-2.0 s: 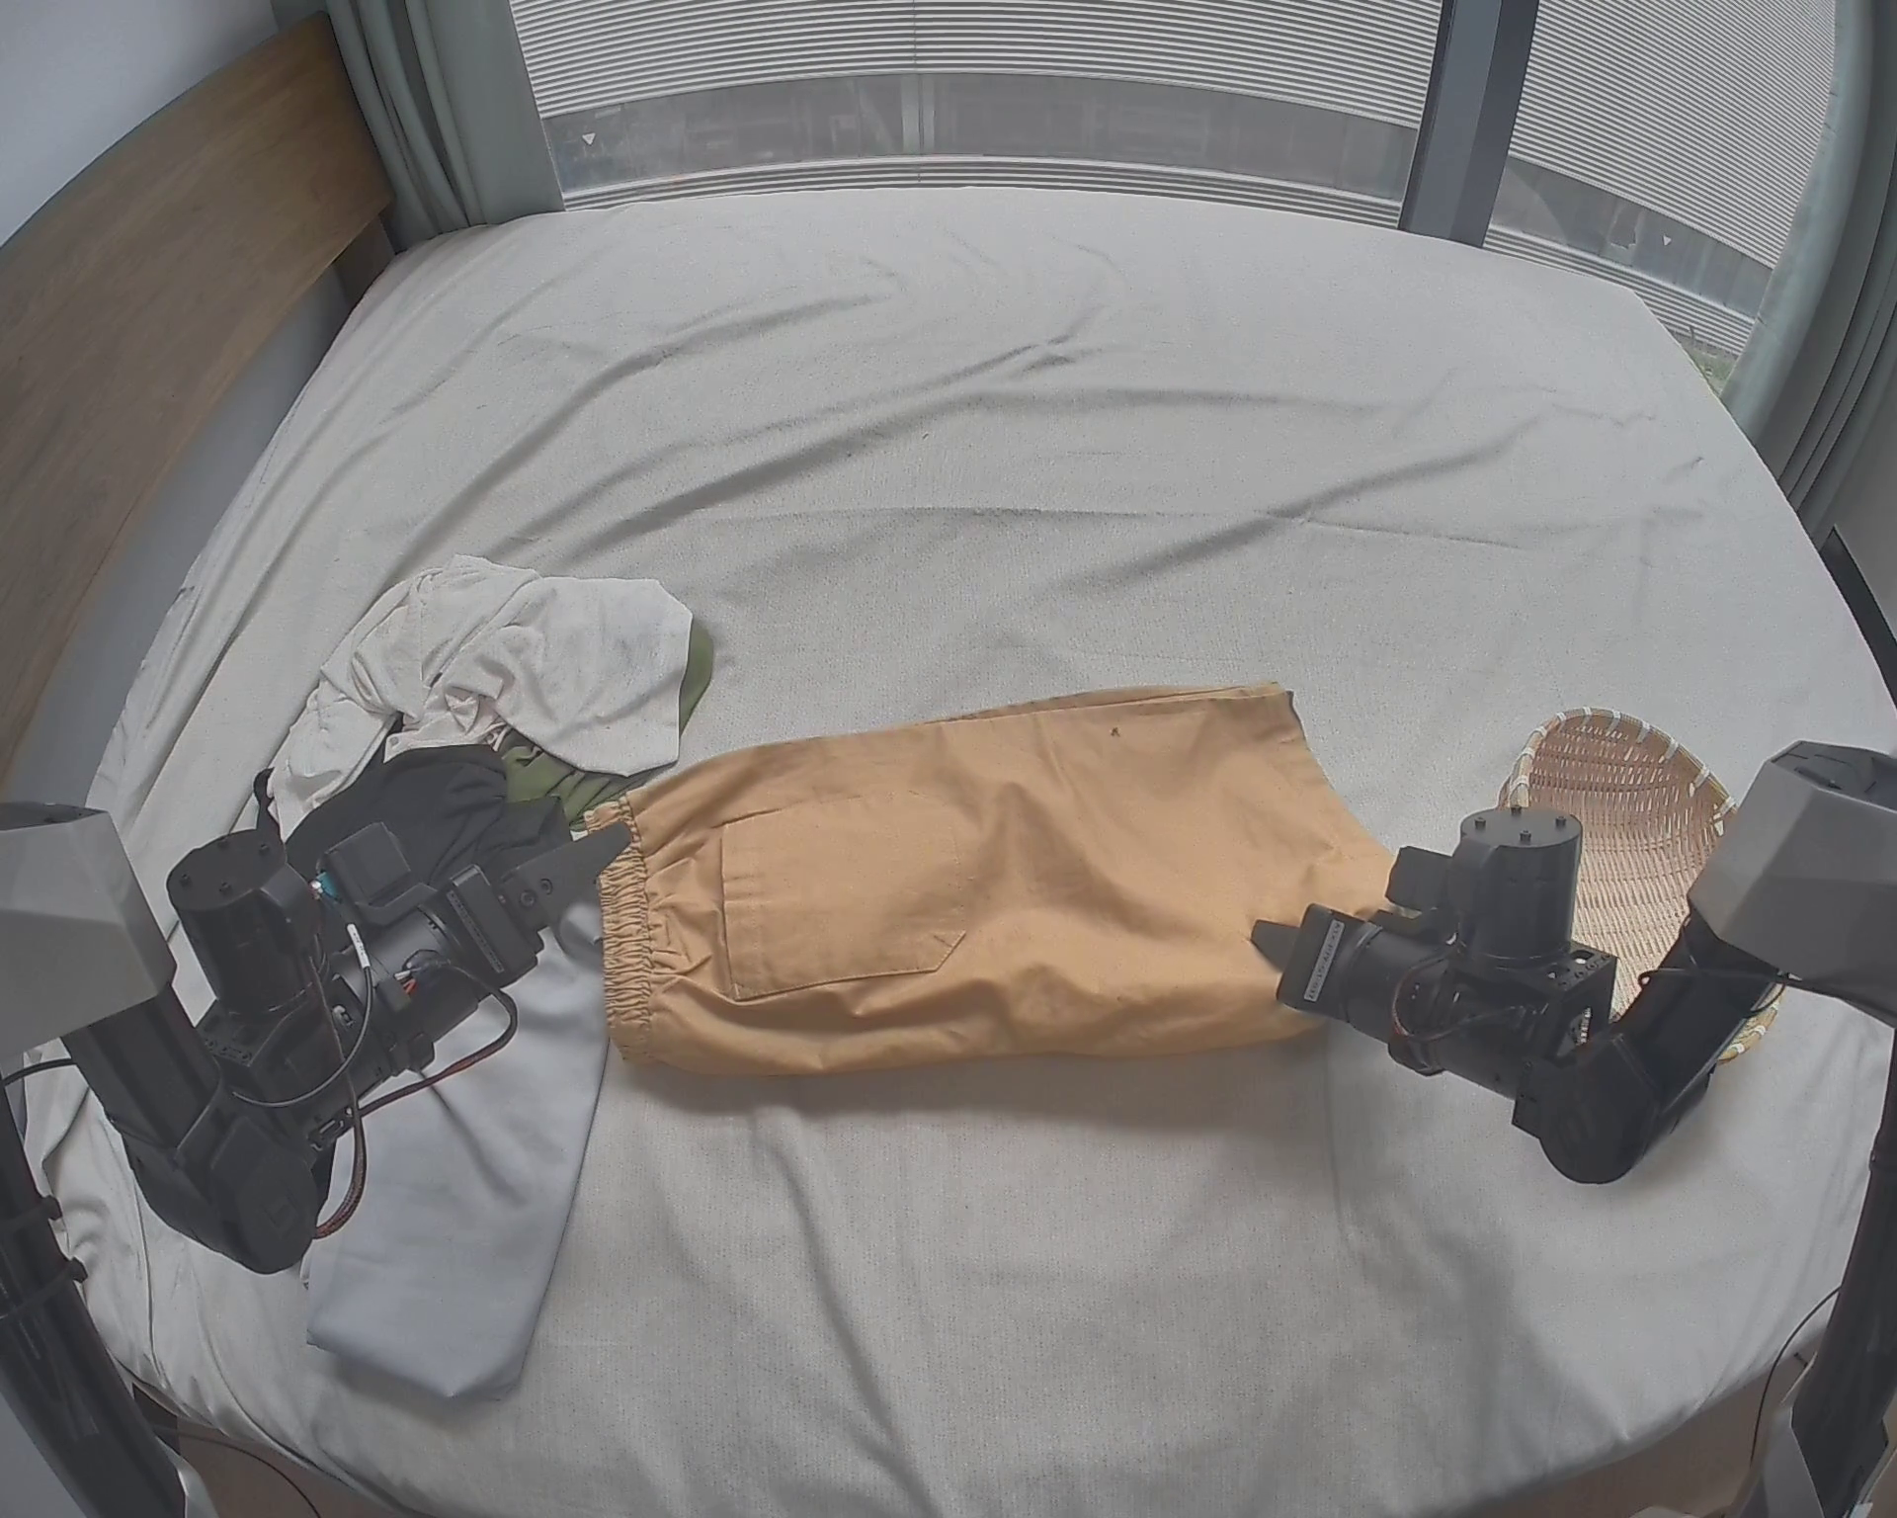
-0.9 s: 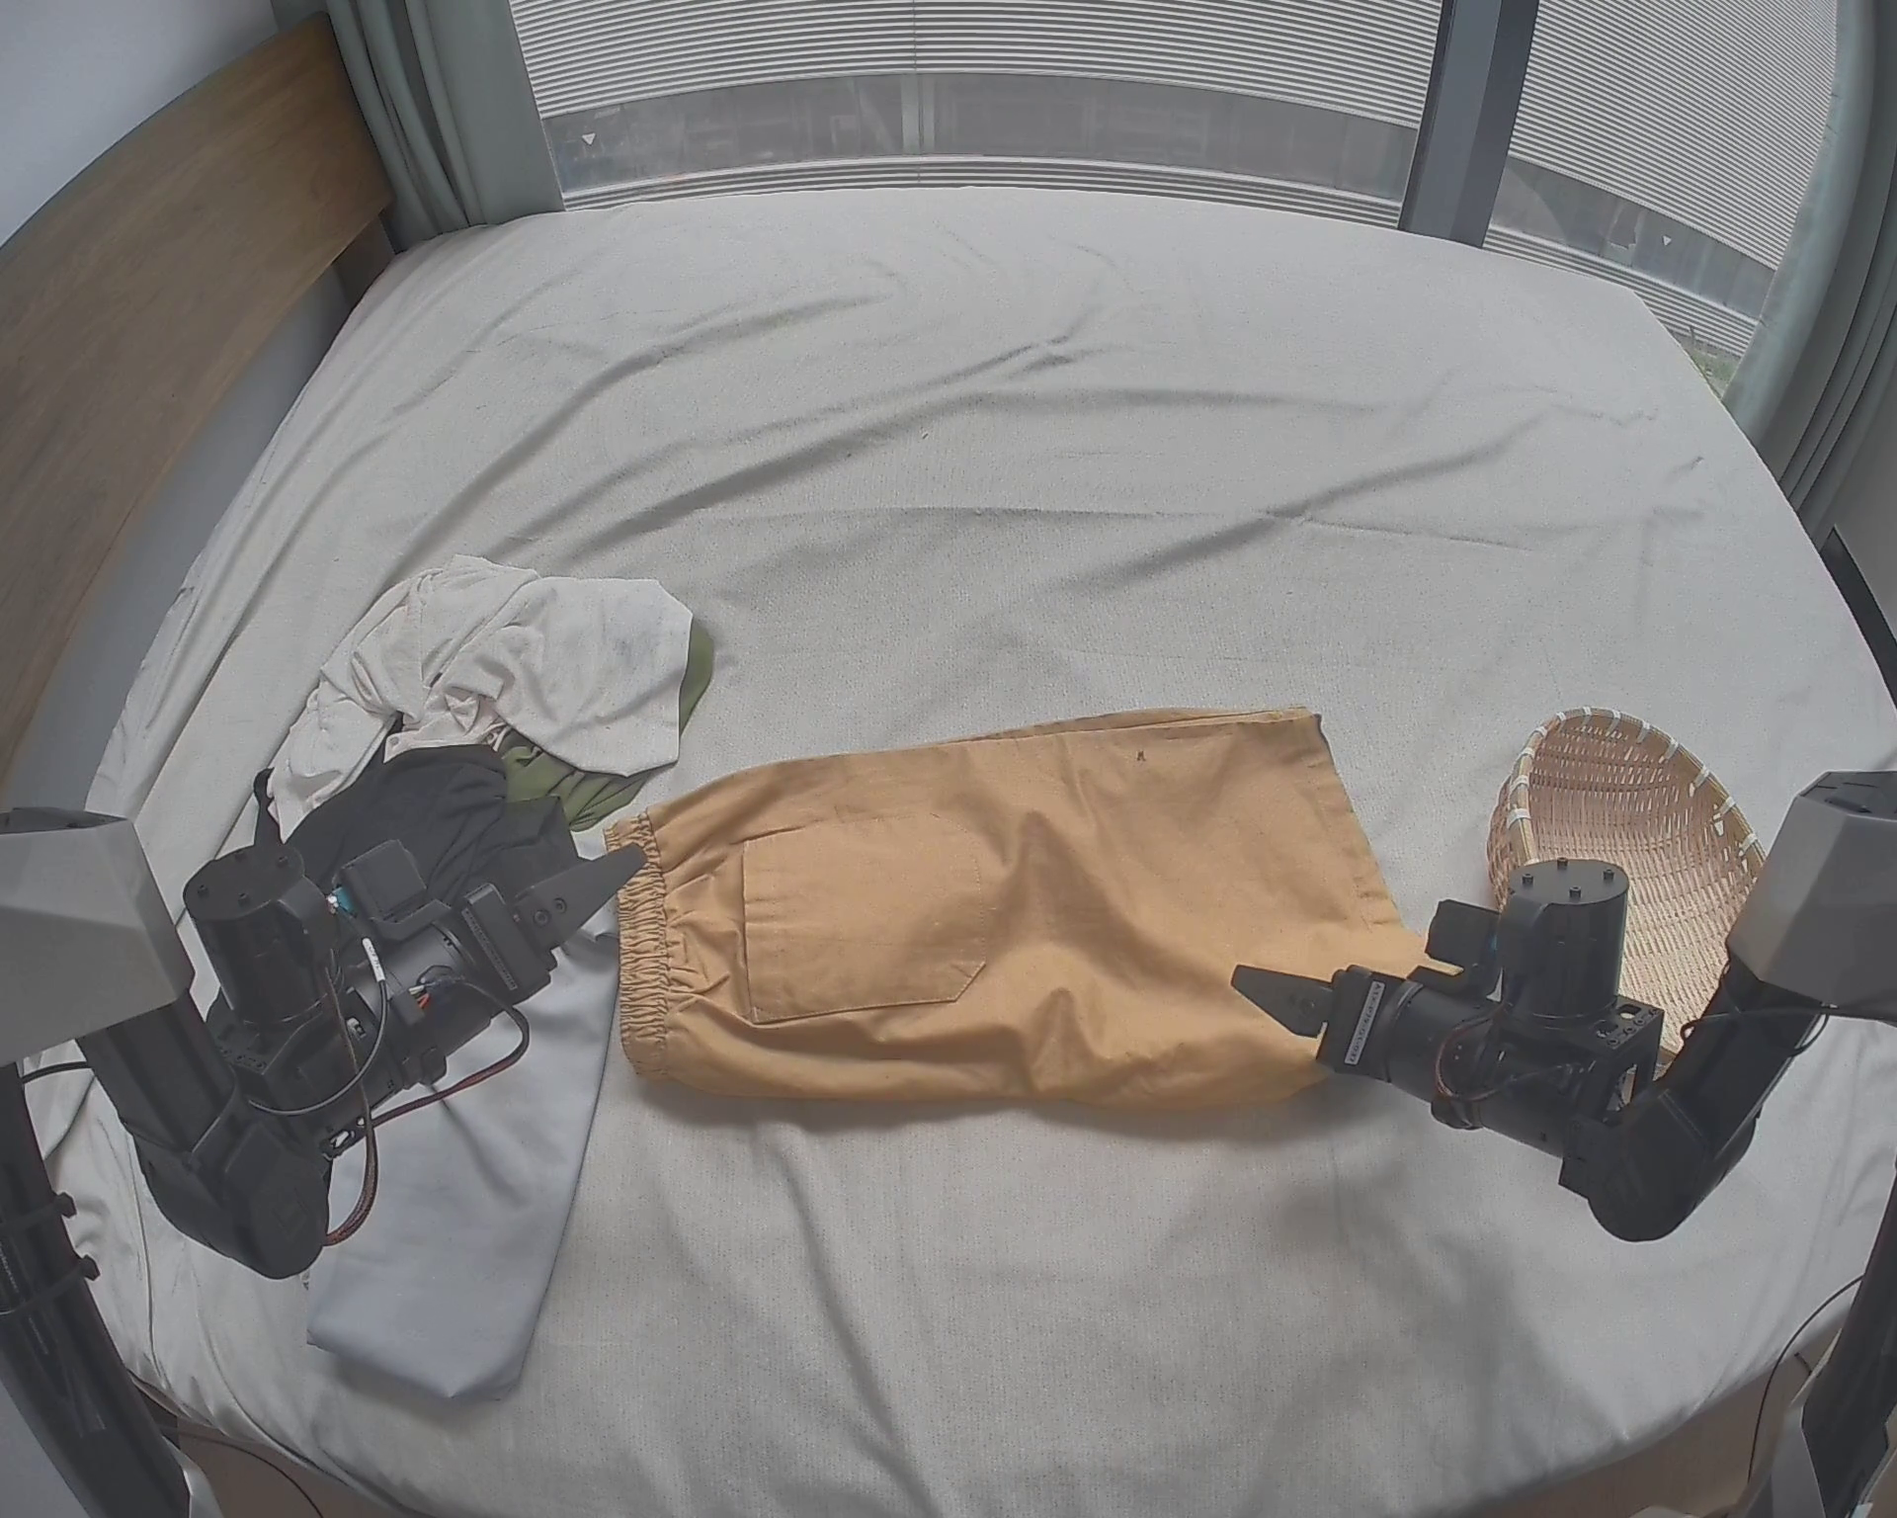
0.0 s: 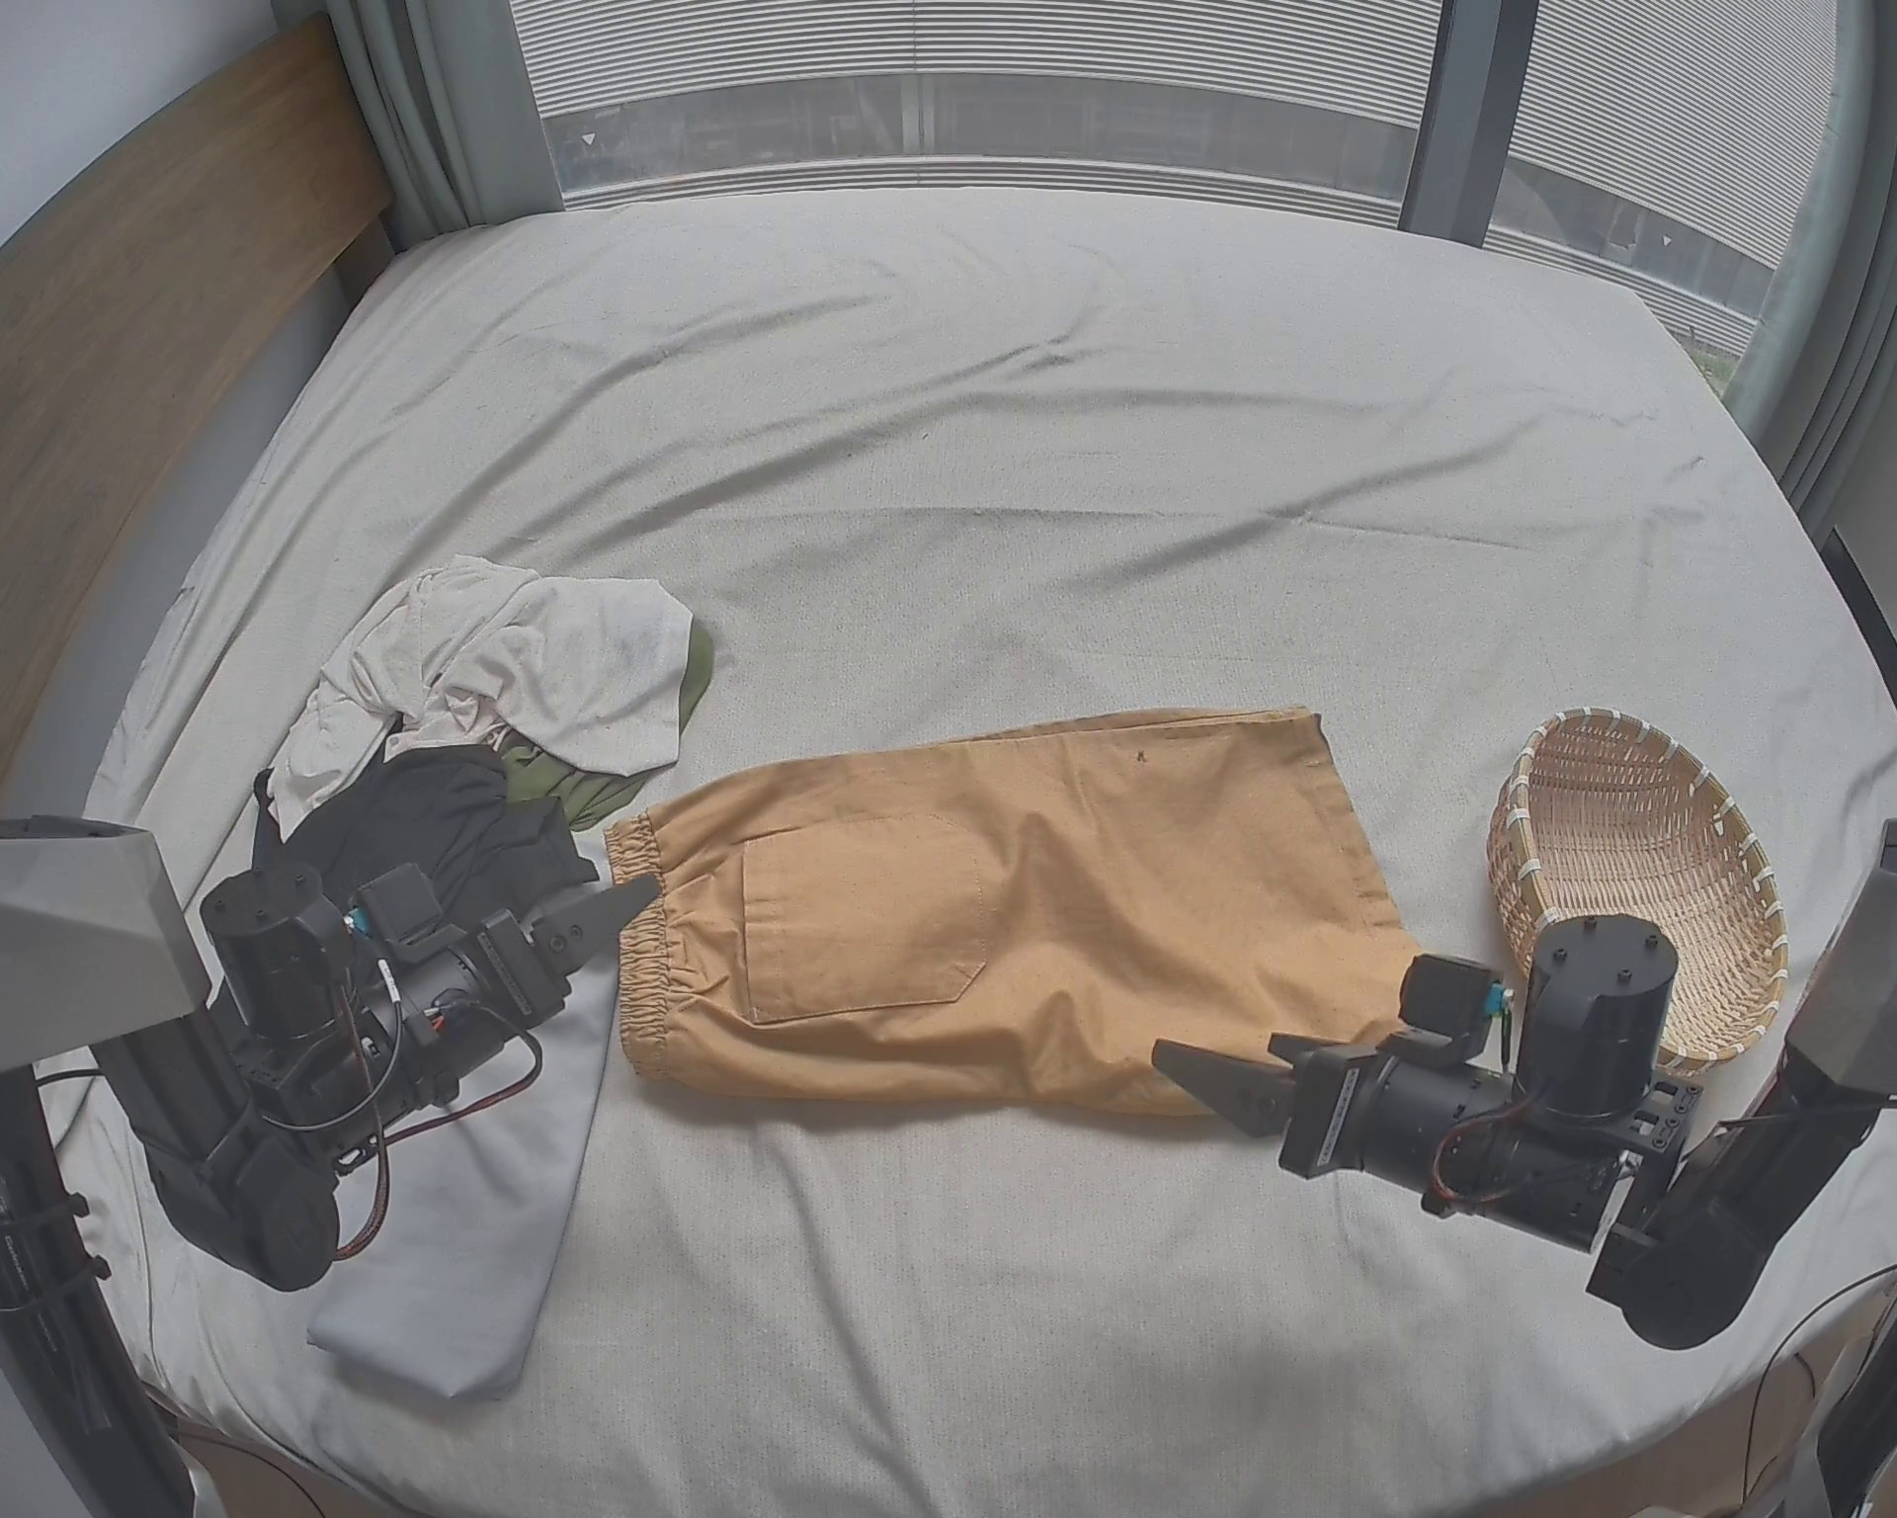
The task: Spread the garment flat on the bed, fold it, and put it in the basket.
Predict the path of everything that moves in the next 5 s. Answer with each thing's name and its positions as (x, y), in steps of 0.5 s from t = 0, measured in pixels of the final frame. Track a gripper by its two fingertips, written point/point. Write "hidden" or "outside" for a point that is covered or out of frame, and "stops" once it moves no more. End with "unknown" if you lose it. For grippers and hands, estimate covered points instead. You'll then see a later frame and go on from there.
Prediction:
tan shorts: (1026, 922) (1026, 922) (1026, 922) (1026, 922) (1026, 922) (1026, 922) (1024, 923) (1019, 929) (1016, 931) (1002, 937) (951, 963)
robot's left gripper: (580, 934)/(655, 890) (609, 995)/(685, 953) (637, 1035)/(715, 996) (666, 1038)/(745, 1001) (684, 1029)/(763, 993) (712, 1005)/(726, 997) (708, 1002)/(723, 994) (709, 1023)/(724, 1015) (704, 1031)/(719, 1023) (693, 1027)/(708, 1018) (575, 1056)/(591, 1049)
robot's right gripper: (1161, 1027)/(1274, 1020) (1193, 871)/(1295, 880) (1247, 830)/(1332, 850) (1265, 823)/(1346, 844) (1262, 829)/(1343, 849) (1259, 837)/(1340, 855) (1268, 852)/(1347, 873) stops

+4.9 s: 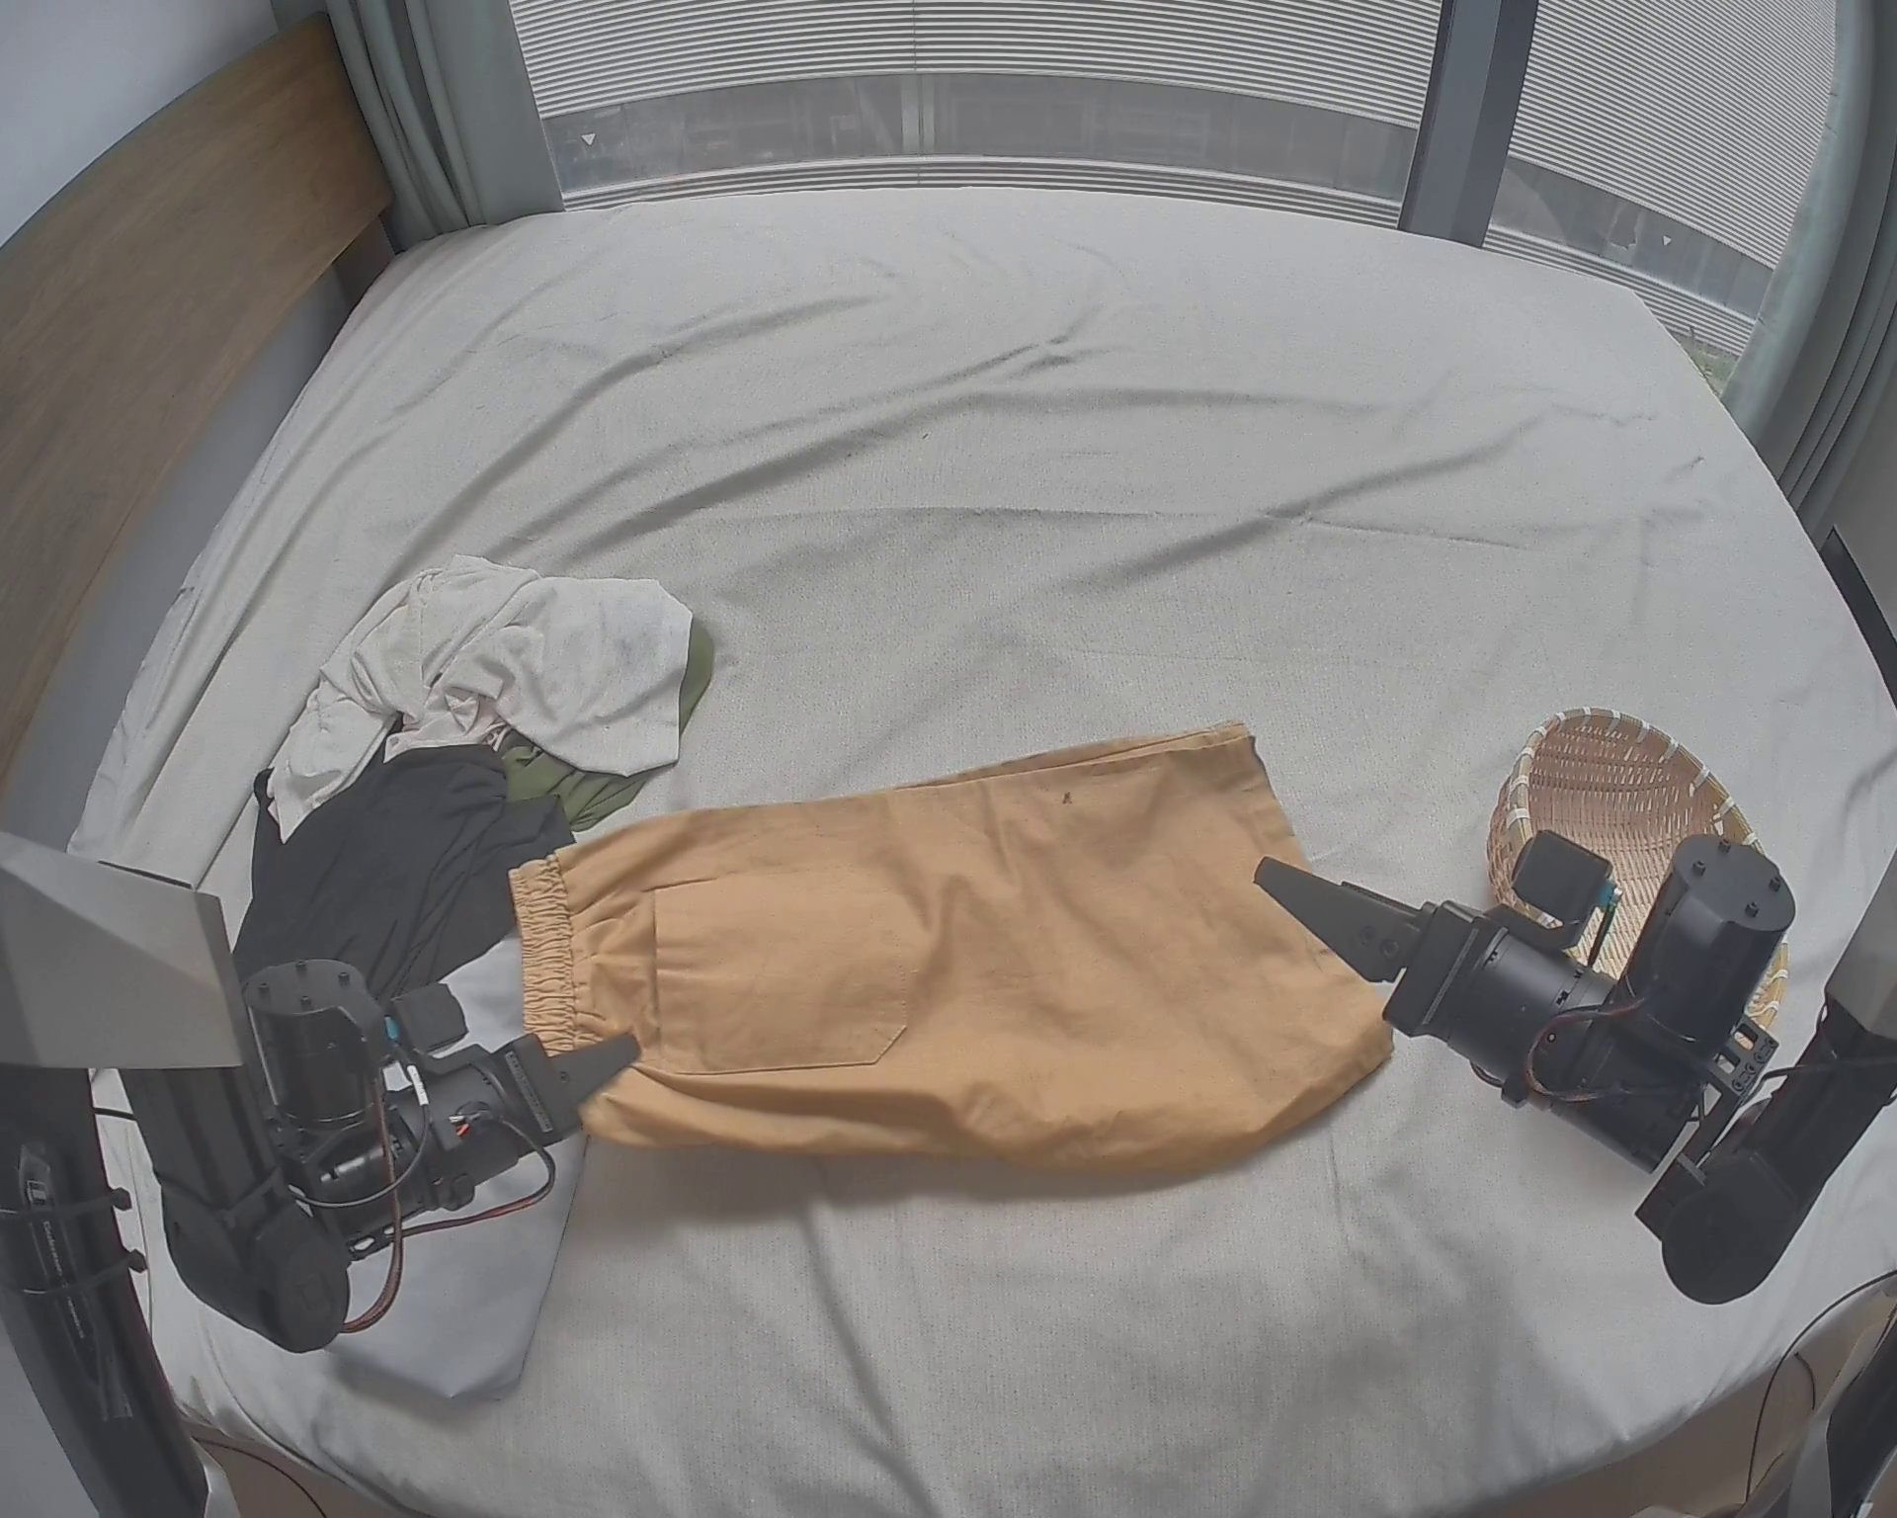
tan shorts: (957, 961) (927, 973) (896, 985) (889, 990) (913, 984) (948, 978) (987, 974) (1026, 970) (1059, 972) (1074, 985) (1079, 988)
robot's left gripper: (602, 1053)/(617, 1045) (529, 1055)/(545, 1047) (509, 1046)/(524, 1039) (540, 1018)/(556, 1012) (613, 963)/(630, 959) (722, 948)/(741, 947) (853, 926)/(874, 926) (978, 915)/(1001, 916) (1083, 942)/(1108, 944) (1137, 980)/(1163, 982) (1155, 990)/(1180, 992)
robot's right gripper: (1271, 859)/(1348, 881) (1270, 854)/(1347, 876) (1270, 850)/(1348, 872) (1269, 852)/(1347, 874) (1274, 838)/(1350, 862) (1275, 836)/(1352, 860) (1277, 834)/(1353, 859) (1303, 806)/(1375, 834) (1324, 778)/(1394, 811) (1332, 766)/(1401, 800) (1342, 754)/(1409, 788)

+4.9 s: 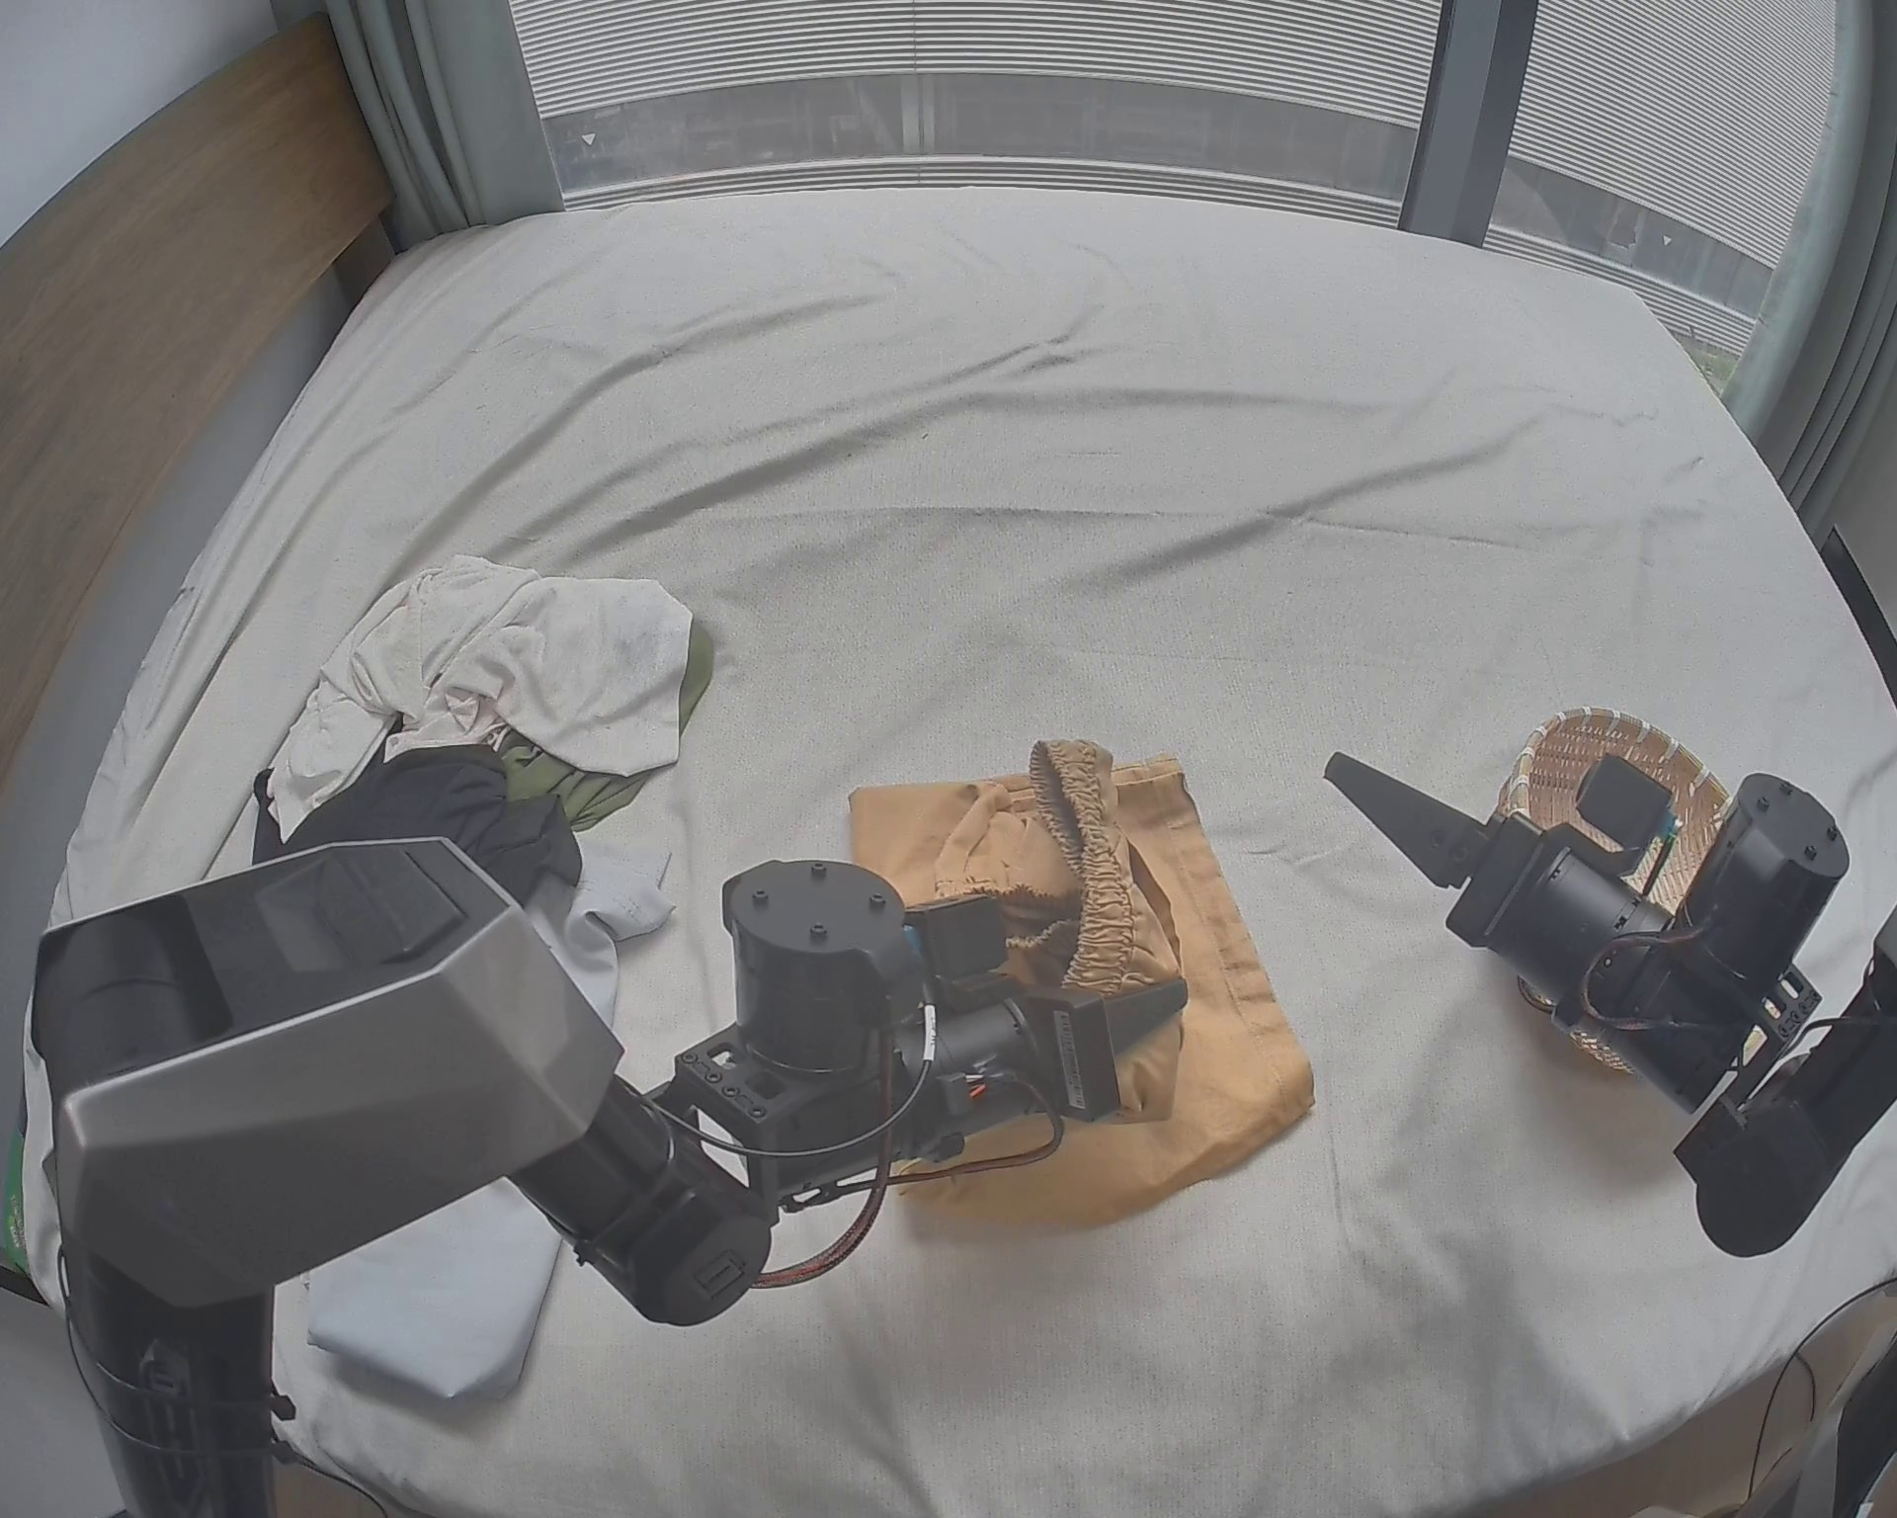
robot's left gripper: (1154, 987)/(1180, 989) (1105, 990)/(1229, 1002) (1036, 948)/(1171, 952) (800, 851)/(917, 839) (677, 824)/(775, 812) (619, 854)/(717, 862) (586, 849)/(700, 918) (589, 869)/(701, 936) stops
robot's right gripper: (1342, 754)/(1409, 789) (1343, 753)/(1409, 788) (1334, 764)/(1402, 797) (1309, 814)/(1381, 843) (1299, 853)/(1374, 880) (1282, 954)/(1365, 977) (1281, 983)/(1366, 1005) (1262, 1054)/(1353, 1066) (1229, 1068)/(1319, 1080) (1185, 1065)/(1274, 1077) (1169, 1063)/(1259, 1075)

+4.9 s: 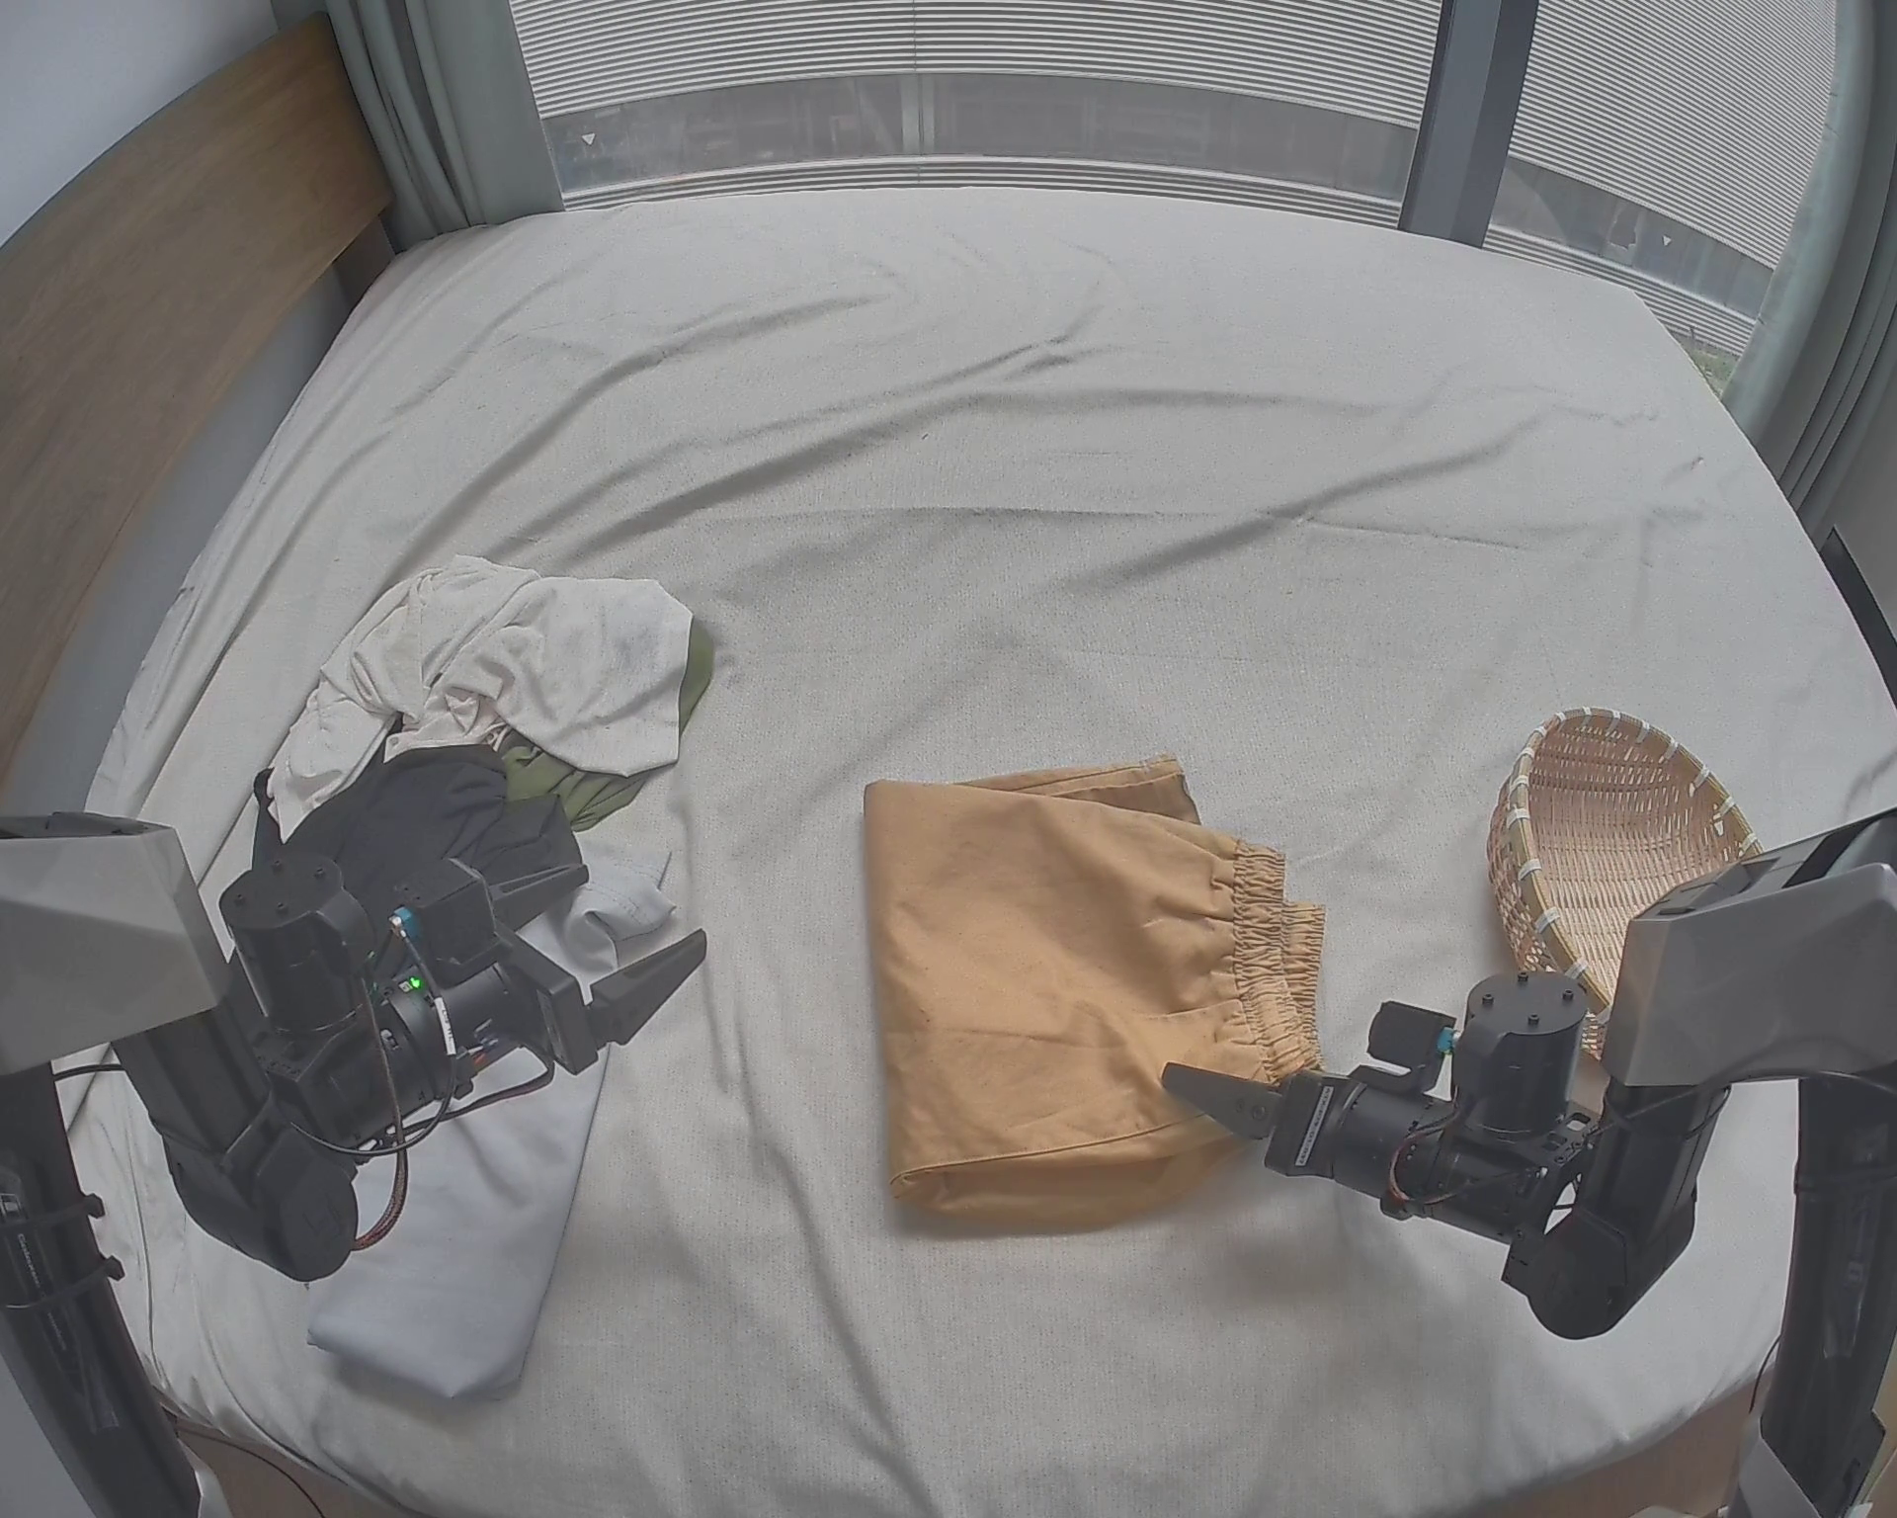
tan shorts: (1082, 993) (1084, 993) (1088, 993) (1088, 1008) (1125, 1005) (1182, 949) (1295, 836) (1430, 747) (1538, 726) (1627, 712) (1642, 729)
robot's right gripper: (1170, 1064)/(1260, 1076) (1172, 1060)/(1255, 1071) (1210, 1064)/(1225, 1066) (1202, 1061)/(1217, 1062) (1197, 997)/(1208, 990) (1228, 909)/(1238, 898) (1388, 750)/(1397, 742) (1550, 664)/(1562, 655) (1634, 642)/(1648, 635) (1691, 666)/(1705, 659) (1713, 685)/(1728, 678)

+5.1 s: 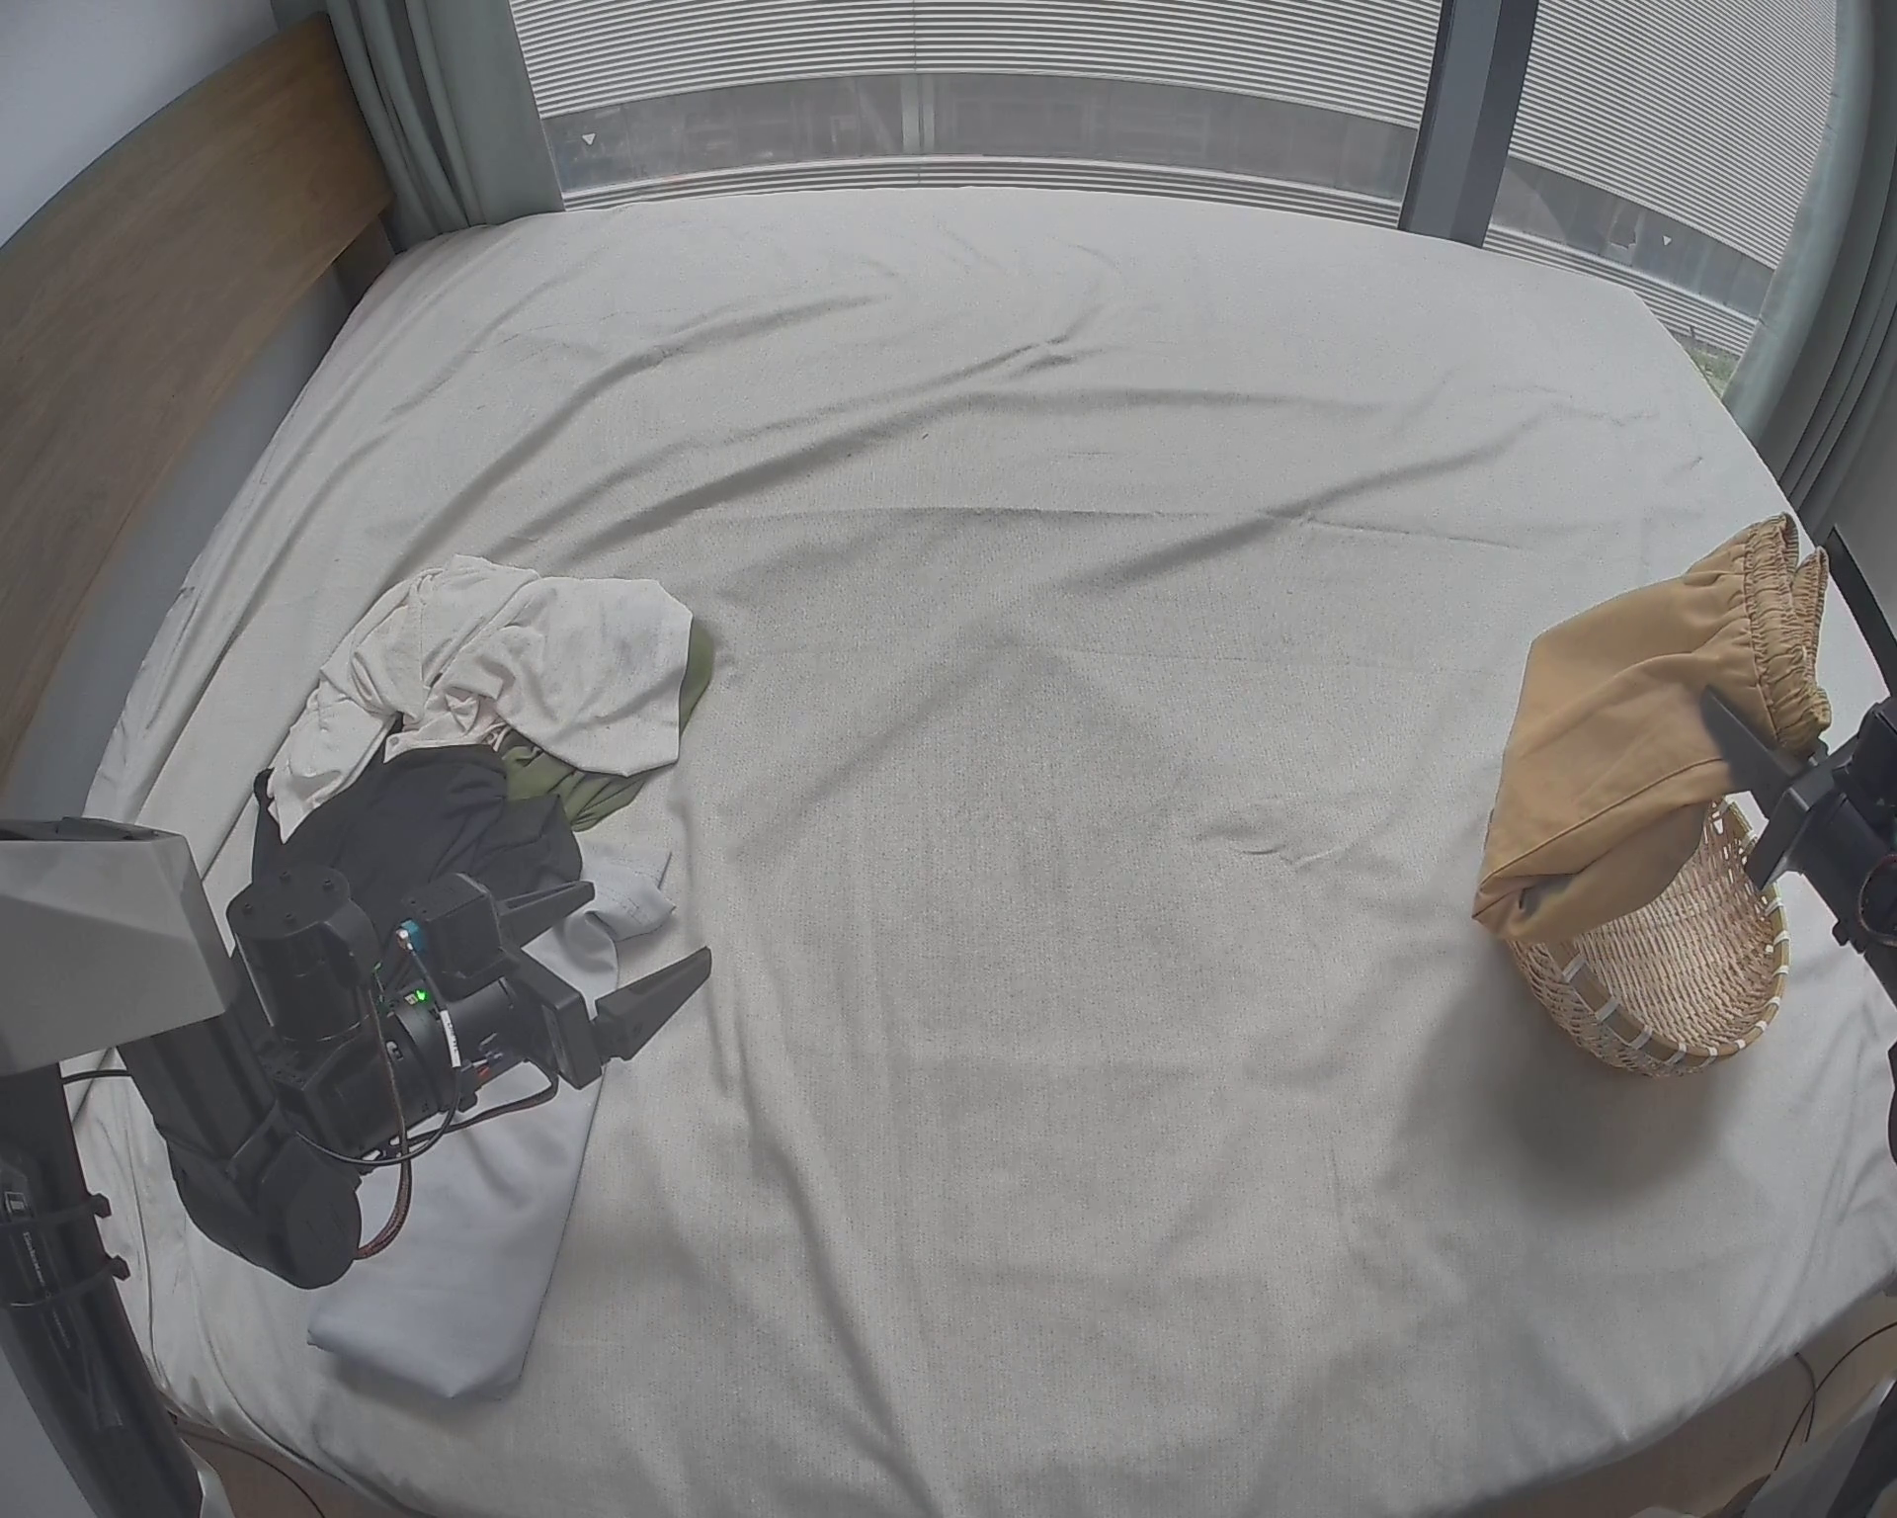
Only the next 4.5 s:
tan shorts: (1645, 732) (1589, 786) (1592, 818) stops
robot's left gripper: (591, 889)/(702, 956) (592, 889)/(703, 956) (593, 889)/(704, 957) (577, 816)/(685, 870) (501, 779)/(588, 849) (393, 916)/(458, 1043) (267, 1072)/(332, 1190) (181, 1212)/(241, 1360) (147, 1277)/(265, 1397) (73, 1263)/(201, 1331)
robot's right gripper: (1714, 688)/(1734, 678) (1697, 703)/(1780, 662) (1653, 737)/(1733, 674) (1560, 854)/(1635, 753) (1613, 898)/(1684, 786) (1746, 1005)/(1806, 882) (1825, 1125)/(1881, 999) (1768, 1302)/(1857, 1190) (1807, 1248)/outside (1790, 1266)/(1887, 1197)

